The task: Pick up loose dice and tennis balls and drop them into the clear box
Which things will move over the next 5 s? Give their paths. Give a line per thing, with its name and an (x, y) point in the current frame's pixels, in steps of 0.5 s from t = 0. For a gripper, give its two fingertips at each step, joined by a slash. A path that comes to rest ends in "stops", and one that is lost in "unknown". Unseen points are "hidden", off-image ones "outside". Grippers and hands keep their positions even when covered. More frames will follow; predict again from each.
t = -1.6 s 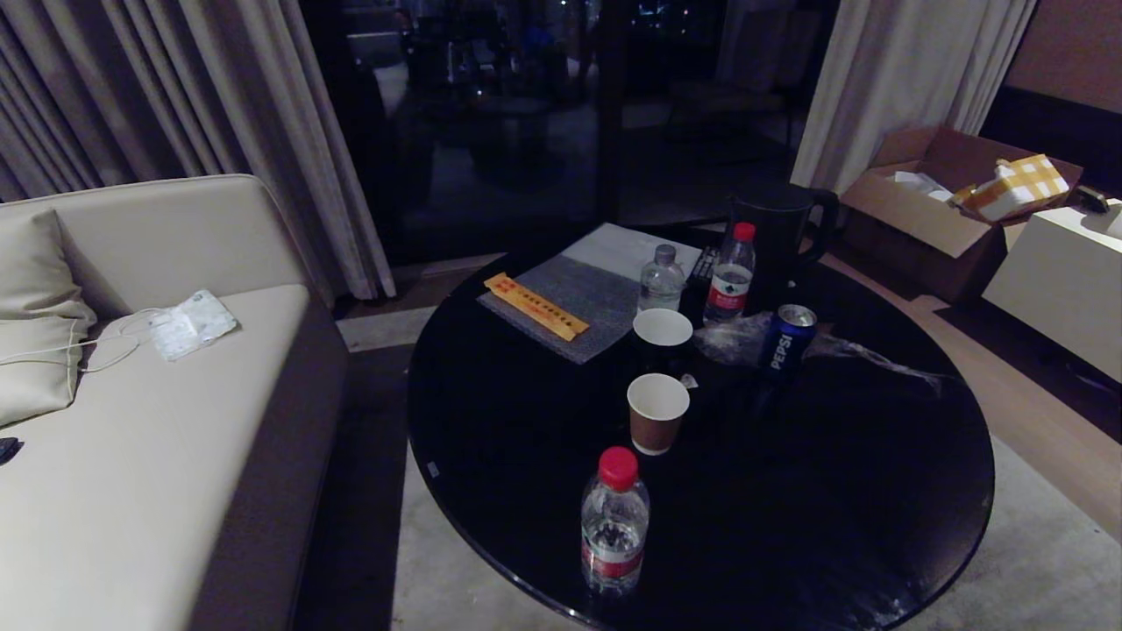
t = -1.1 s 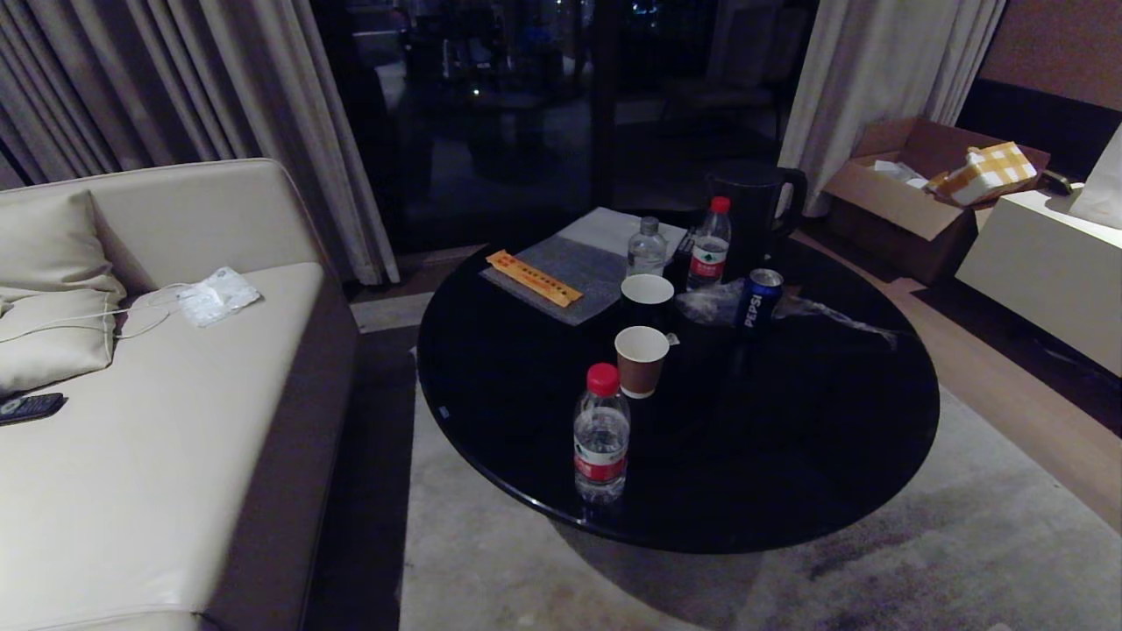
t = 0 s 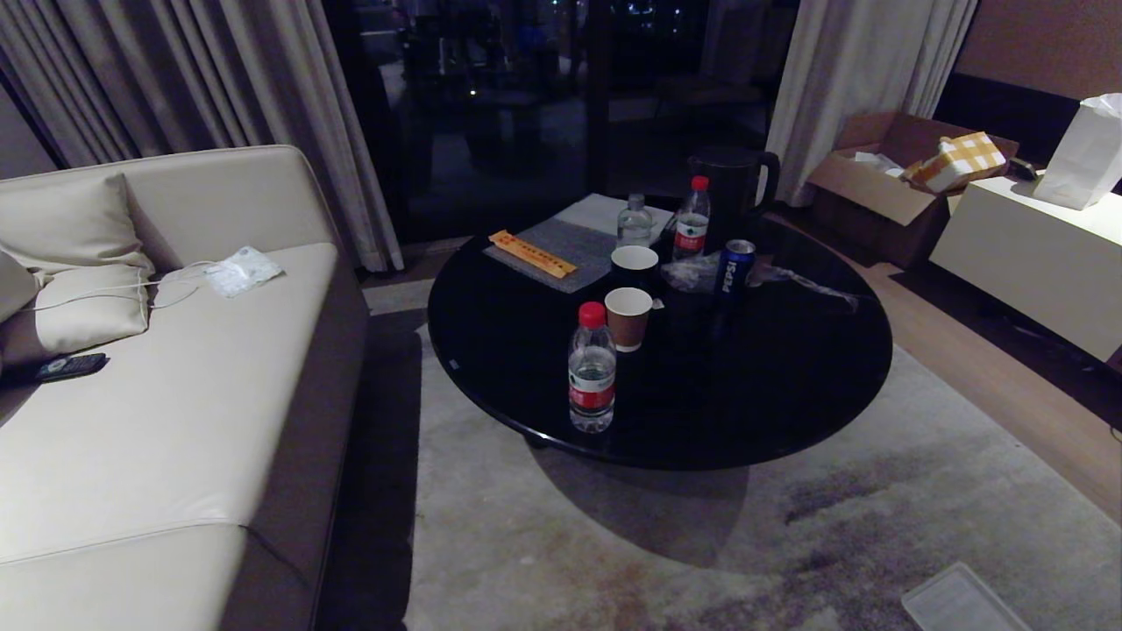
clear plastic lid: (978, 626) hidden hidden hidden hidden hidden (973, 556) (945, 519) (877, 478) (817, 449) (783, 438)

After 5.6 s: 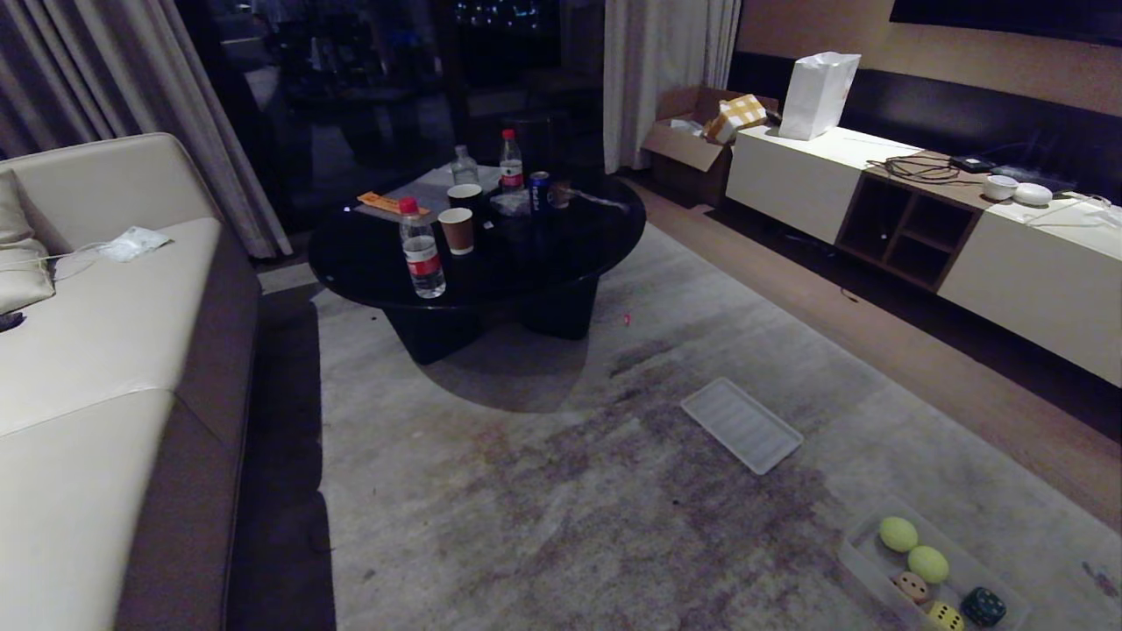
clear plastic lid: (740, 424) (737, 424) (732, 423) (711, 418) (688, 420) (698, 441) (697, 459) (643, 448) (589, 442) (574, 419) (573, 393)

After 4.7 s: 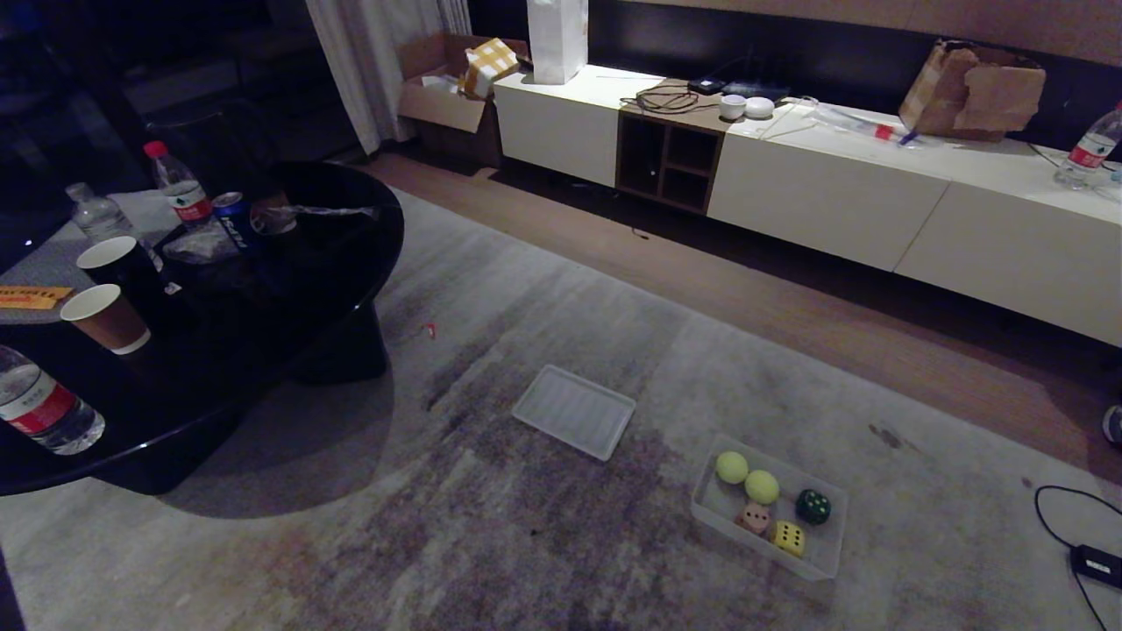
clear plastic lid: (573, 410) (573, 384) (573, 355) (573, 326) (573, 296) (573, 265) (573, 231) (573, 198) (573, 189) stops

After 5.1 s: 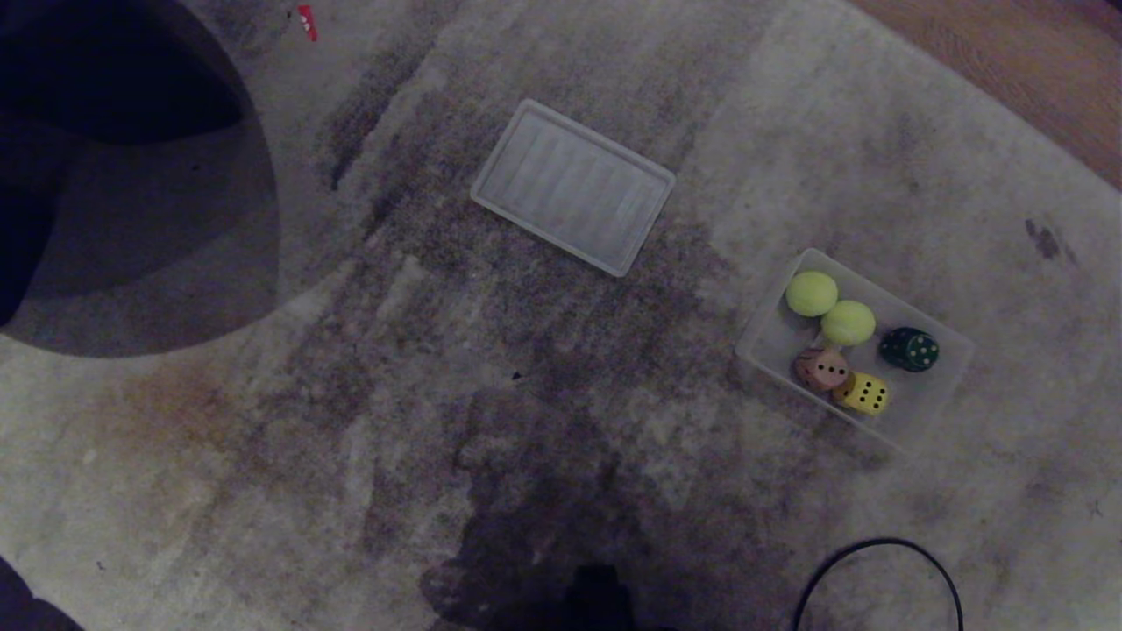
red die: hidden (991, 423) (870, 358) (801, 334) (783, 329) stops
robot's right gripper: outside (957, 410)/(1004, 422) (838, 330)/(869, 346) (811, 317)/(845, 341) (821, 324)/(872, 355) (912, 388)/(944, 403) (1103, 568)/(1105, 568) outside outside stops

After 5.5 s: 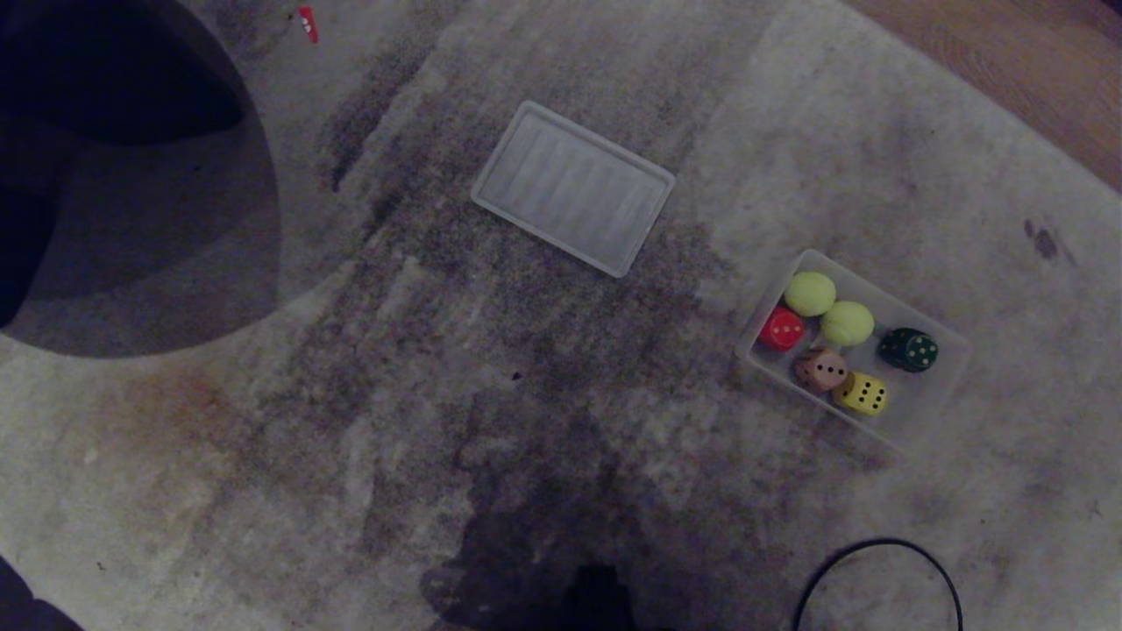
red die: (782, 328) (765, 347) (754, 362) (765, 371) (877, 429) (919, 462) (929, 517) (935, 537) (943, 524) (958, 511) (971, 500)
clear plastic lid: (573, 188) (573, 221) (573, 245) (588, 251) (717, 265) (770, 279) (777, 324) (781, 339) (791, 321) (811, 295) (830, 273)

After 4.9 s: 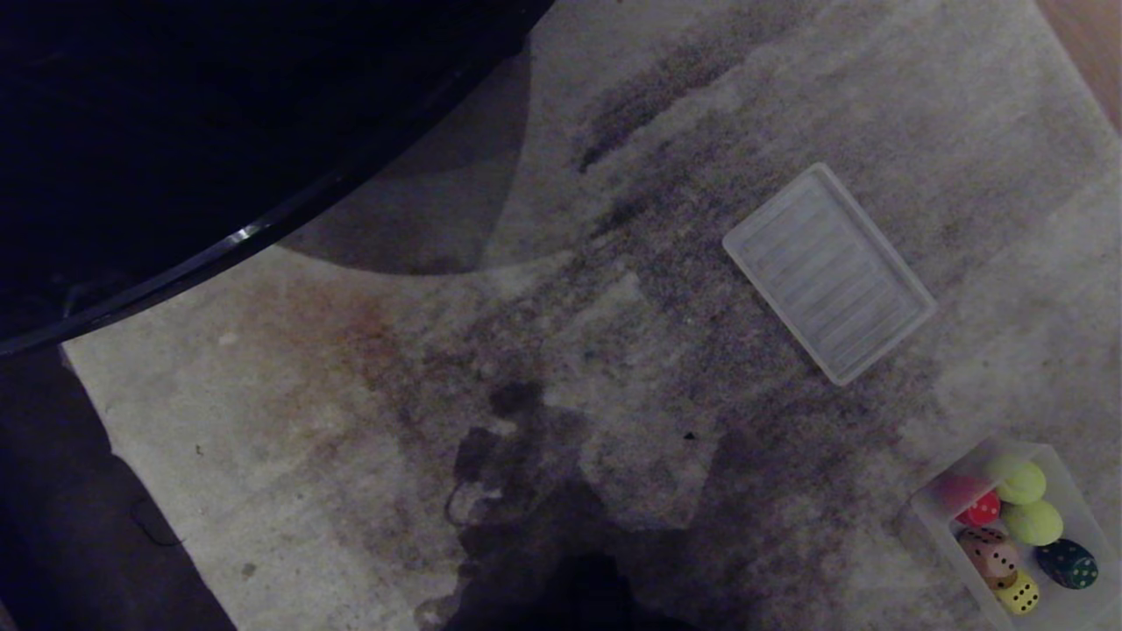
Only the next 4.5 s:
clear plastic lid: (829, 273) (832, 271) (833, 270) (833, 270) (833, 270) (833, 270) (834, 271) (836, 271) (844, 278) (858, 289)
robot's right gripper: outside outside outside (1051, 433)/(1053, 434) (922, 366)/(939, 377) (877, 367)/(920, 406) (860, 349)/(902, 399) (862, 370)/(878, 390) (880, 369)/(881, 370) (927, 383)/(928, 384)

